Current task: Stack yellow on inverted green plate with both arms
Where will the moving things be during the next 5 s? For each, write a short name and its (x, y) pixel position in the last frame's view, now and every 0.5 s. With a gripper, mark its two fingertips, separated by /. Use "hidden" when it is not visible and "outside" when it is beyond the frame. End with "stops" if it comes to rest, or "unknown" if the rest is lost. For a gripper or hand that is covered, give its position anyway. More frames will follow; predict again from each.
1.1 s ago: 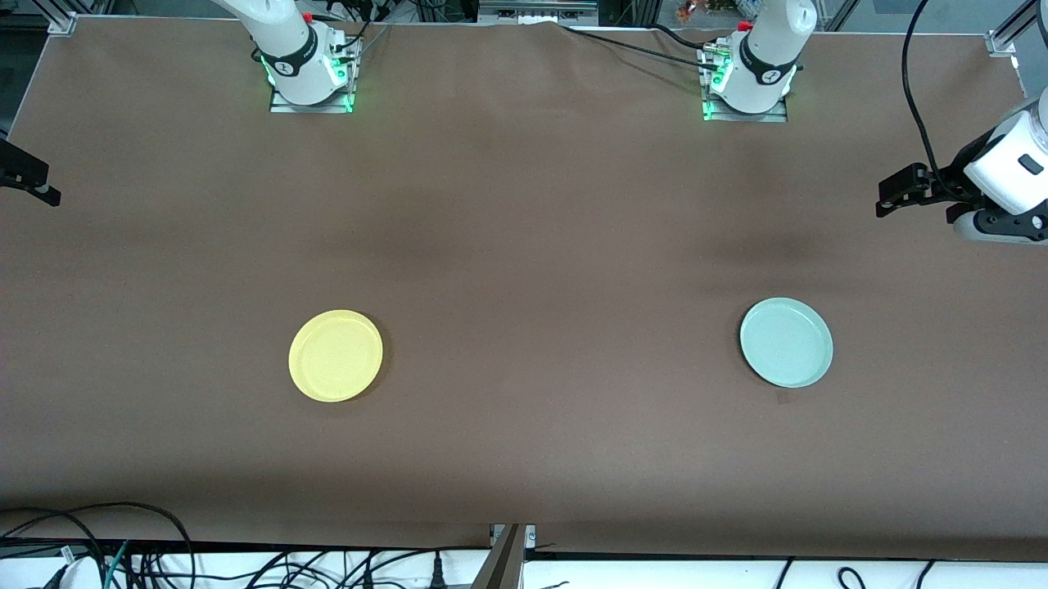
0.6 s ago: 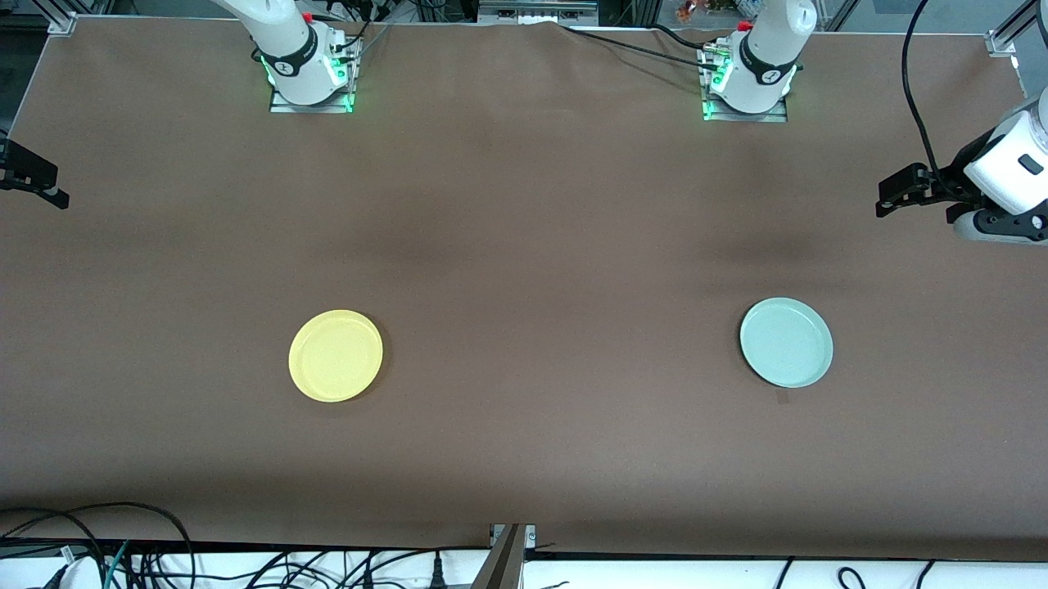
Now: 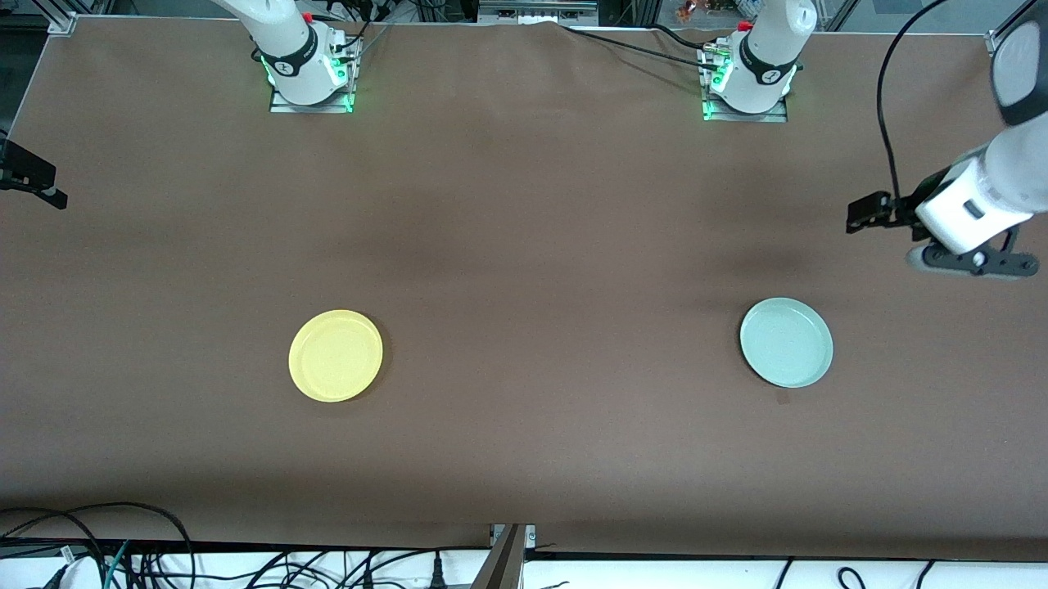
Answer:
pale green plate: (786, 342) (786, 342) (786, 342) (786, 342) (783, 341) (776, 331) (771, 315) (746, 305) (681, 290) (650, 277) (629, 274)
robot's left gripper: (849, 227)/(909, 234) (806, 294)/(857, 305) (801, 323)/(844, 345) (801, 333)/(840, 357) (801, 337)/(832, 359) (813, 349)/(819, 354) (809, 343)/(810, 344) (786, 331)/(787, 332) (696, 288)/(697, 288) (661, 266)/(662, 266) (613, 269)/(626, 268)
robot's right gripper: outside/(63, 204) outside/(68, 205) (22, 225)/(91, 210) (22, 227)/(92, 212) (22, 234)/(92, 220) (44, 241)/(111, 228) (82, 249)/(146, 239) (200, 311)/(249, 304) (251, 357)/(296, 349) (279, 367)/(305, 363) (266, 367)/(289, 364)

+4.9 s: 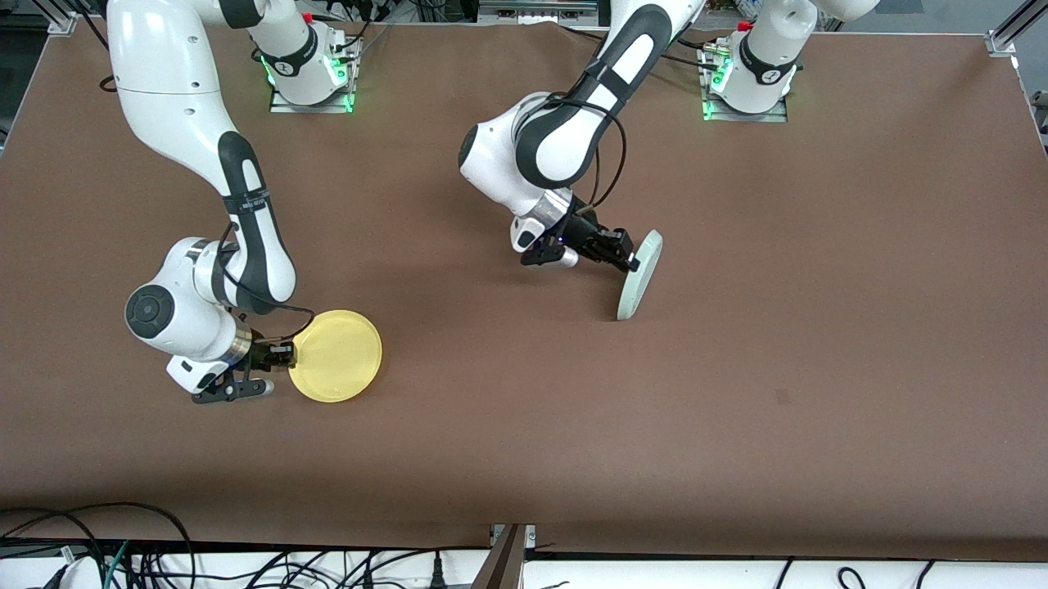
yellow plate: (334, 355) (333, 357) (335, 357) (358, 353) (426, 339) (531, 306) (603, 280) stops
pale green plate: (639, 275) (602, 275) (607, 283) (603, 282) (604, 283) hidden hidden hidden (604, 283) stops
robot's left gripper: (627, 267)/(636, 266) (552, 266)/(591, 268) (546, 280)/(593, 281) (705, 308)/(764, 309) (822, 279)/(887, 281) (862, 197)/(931, 202) (895, 212)/(965, 213) stops
robot's right gripper: (267, 367)/(290, 364) (280, 366)/(300, 364) (290, 364)/(292, 364) (289, 363)/(290, 363) (341, 352)/(342, 352) (498, 305)/(499, 305) (571, 264)/(572, 264) (570, 265)/(571, 265) (565, 270)/(568, 270) (506, 297)/(541, 303) (403, 287)/(450, 301)

